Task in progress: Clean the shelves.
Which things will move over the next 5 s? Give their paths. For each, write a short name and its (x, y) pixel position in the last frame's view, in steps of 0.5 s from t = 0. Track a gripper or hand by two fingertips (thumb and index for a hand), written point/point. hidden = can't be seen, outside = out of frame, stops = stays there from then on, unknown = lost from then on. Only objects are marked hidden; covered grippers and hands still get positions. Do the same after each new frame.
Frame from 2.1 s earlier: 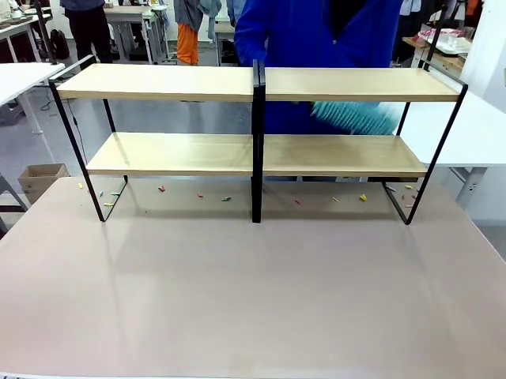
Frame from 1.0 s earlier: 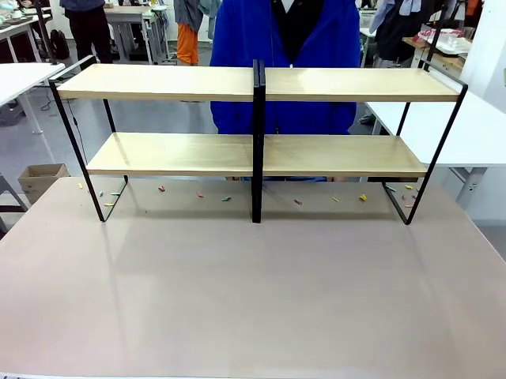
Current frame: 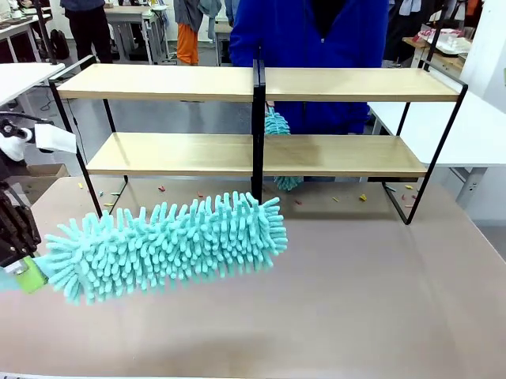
teal microfiber duster: (115, 257) (162, 297) (37, 234) (32, 236) (57, 255) (109, 272) (149, 249) (187, 229) (202, 216) (187, 214) (165, 215)
teal microfiber duster: (278, 142) (274, 167) (293, 169) (317, 169) (342, 168) (370, 168) (366, 154) (332, 147) (273, 164) hidden hidden
red paper scrap: (297, 202) (297, 202) hidden hidden hidden hidden (409, 196) stops
yellow paper scrap: (335, 199) (335, 199) (335, 199) hidden hidden hidden (411, 197) stops
yellow paper scrap: (363, 197) (363, 197) (363, 197) hidden hidden (414, 197) stops
hand on the left: (273, 103)/(269, 110) (280, 130)/(274, 137) (294, 131)/(288, 138) (314, 131)/(308, 138) (335, 131)/(330, 138) (354, 130)/(349, 136) (350, 123)/(346, 130) (315, 126)/(311, 133) outside outside (234, 174)/(229, 179)
hand on the right: outside (353, 150)/(357, 159) (357, 150)/(361, 159) (360, 149)/(364, 158) (362, 148)/(366, 157) (364, 147)/(367, 156) (365, 148)/(369, 156) (364, 151)/(368, 159) outside outside (320, 177)/(326, 181)
robot's left gripper: (38, 291)/(42, 287) (95, 320)/(98, 317) outside outside outside (81, 299)/(79, 298) (112, 278)/(109, 278) (167, 250)/(163, 251) (189, 234)/(184, 235) (190, 239)/(185, 240) (159, 234)/(154, 235)

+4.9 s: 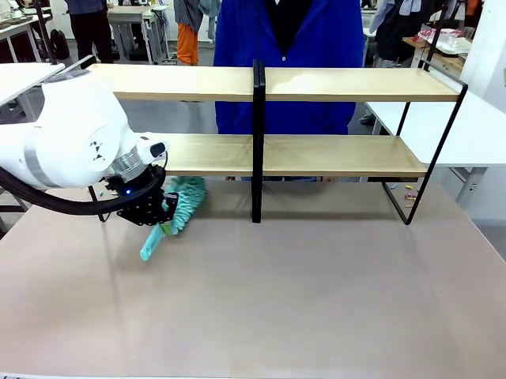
teal microfiber duster: (176, 213) (127, 219) (114, 214) (121, 216) (146, 222) (101, 242) (53, 216) (9, 177) (7, 189) (58, 235) (149, 245)
robot's left gripper: (168, 234)/(163, 234) (124, 244)/(118, 245) (122, 235)/(116, 237) (122, 235)/(116, 236) (141, 239)/(135, 240) (90, 265)/(86, 264) outside outside outside (11, 275)/(12, 273) (112, 270)/(110, 268)

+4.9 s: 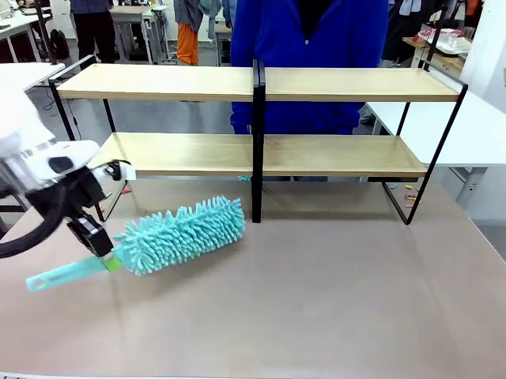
teal microfiber duster: (148, 246) (151, 245) (152, 239) (142, 218) (130, 220) (142, 217) (134, 219) (126, 221) (116, 222) (110, 221) (103, 225)
teal microfiber duster: (245, 165) (245, 165) (245, 165) (245, 165) (240, 165) (227, 164) (230, 164) stops
robot's left gripper: (111, 269)/(109, 268) (105, 270)/(103, 268) (126, 263)/(123, 262) (119, 235)/(115, 234) (106, 243)/(101, 242) (126, 239)/(122, 238) (126, 252)/(122, 251) (112, 245)/(107, 244) (95, 245)/(91, 244) (96, 240)/(91, 239) (86, 252)/(80, 252)

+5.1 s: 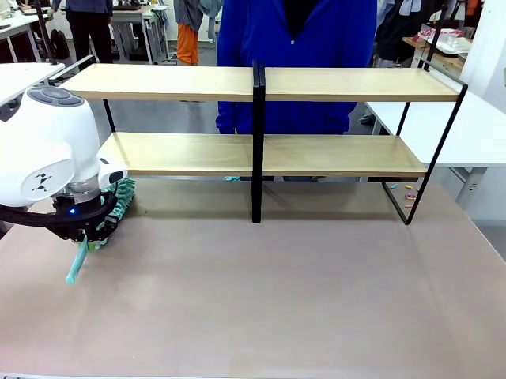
teal microfiber duster: (101, 226) (100, 223) (98, 223) (111, 217) (125, 212) (105, 226) (36, 271) (0, 162) (0, 75) stops
robot's left gripper: (86, 251)/(80, 251) (93, 246)/(87, 246) (91, 243)/(85, 242) (105, 242)/(99, 242) (125, 232)/(120, 231) (93, 233)/(89, 233) outside outside outside outside outside

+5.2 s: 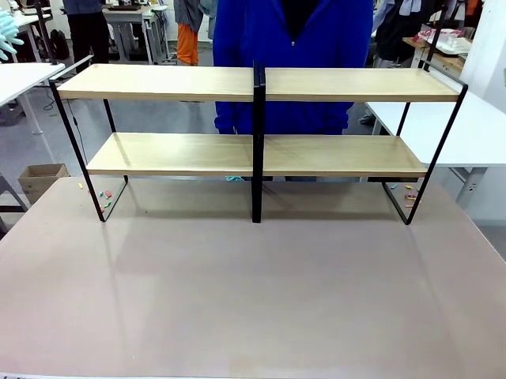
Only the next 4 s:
teal microfiber duster: (0, 79) (0, 87) (33, 236) (119, 276) (137, 268) (148, 280) stops
robot's left gripper: outside outside outside (61, 288)/(63, 289) (78, 275)/(84, 273) (74, 216)/(70, 209) (42, 147)/(57, 170) (41, 143)/(54, 166) (42, 144)/(55, 166)
robot's right gripper: outside outside/(490, 93) (417, 204)/(402, 176) (422, 226)/(411, 191) (418, 223)/(405, 189) (420, 224)/(407, 189) (419, 212)/(416, 171) (423, 204)/(426, 159) (420, 207)/(422, 162)

